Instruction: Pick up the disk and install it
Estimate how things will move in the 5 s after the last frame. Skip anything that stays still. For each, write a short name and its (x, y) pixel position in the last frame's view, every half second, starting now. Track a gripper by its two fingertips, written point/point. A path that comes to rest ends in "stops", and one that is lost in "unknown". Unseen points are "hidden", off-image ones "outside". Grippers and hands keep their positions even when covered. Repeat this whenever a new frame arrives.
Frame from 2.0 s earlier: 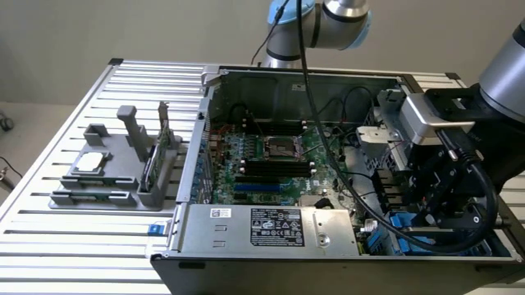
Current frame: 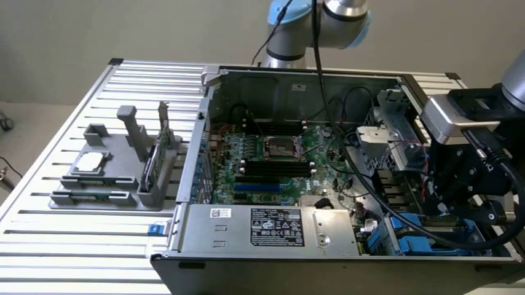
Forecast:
gripper: (427, 214)/(427, 215) (426, 218)/(426, 218) (425, 221)/(425, 221) (424, 222)/(424, 223) (428, 218)/(428, 219) (436, 212)/(436, 212) (439, 209)/(439, 210) (439, 209)/(439, 210) (439, 209)/(439, 210) (439, 209)/(440, 210) (437, 205)/(441, 214)

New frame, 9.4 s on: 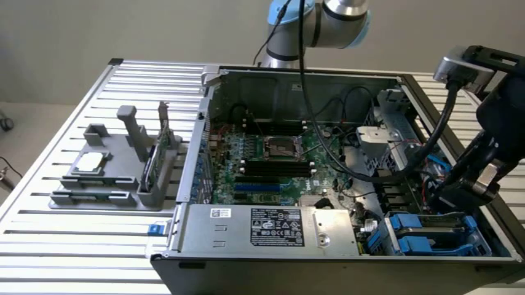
gripper: (438, 201)/(434, 211) (439, 201)/(433, 210) (439, 201)/(432, 209) (440, 201)/(431, 208) (440, 201)/(430, 207) (441, 201)/(430, 206) (442, 202)/(429, 205) stops

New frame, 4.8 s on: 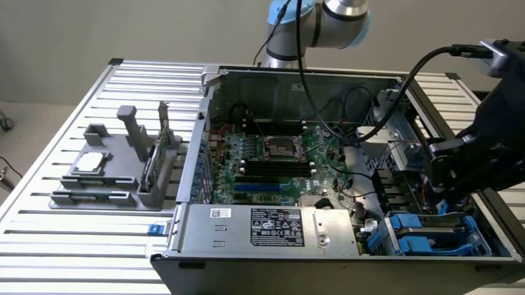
gripper: (443, 203)/(428, 202) (444, 203)/(428, 201) (444, 203)/(428, 200) (446, 202)/(430, 198) (452, 196)/(435, 191) (455, 192)/(438, 186) (456, 192)/(439, 186) (461, 191)/(444, 185) (467, 191)/(450, 185) (472, 192)/(455, 185) (473, 192)/(456, 186)

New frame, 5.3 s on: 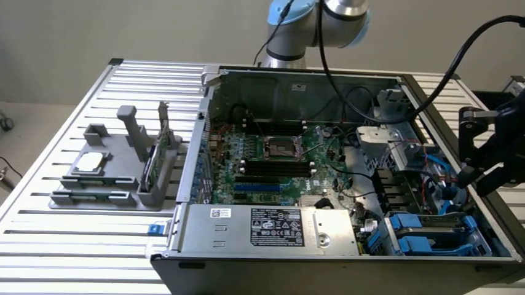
gripper: (475, 194)/(458, 187) (478, 197)/(461, 190) (478, 200)/(461, 193) (477, 203)/(460, 195) (476, 205)/(459, 196) (474, 208)/(458, 198) (471, 211)/(456, 201) stops

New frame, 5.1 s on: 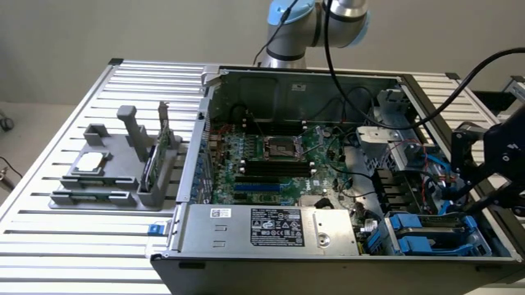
gripper: (468, 211)/(453, 200) (468, 210)/(452, 198) (474, 214)/(446, 193) (481, 217)/(442, 187) (480, 217)/(440, 187) (480, 218)/(440, 187) (482, 222)/(442, 191) (484, 227)/(443, 195) (486, 230)/(444, 198) (484, 234)/(443, 201) (481, 235)/(440, 202)

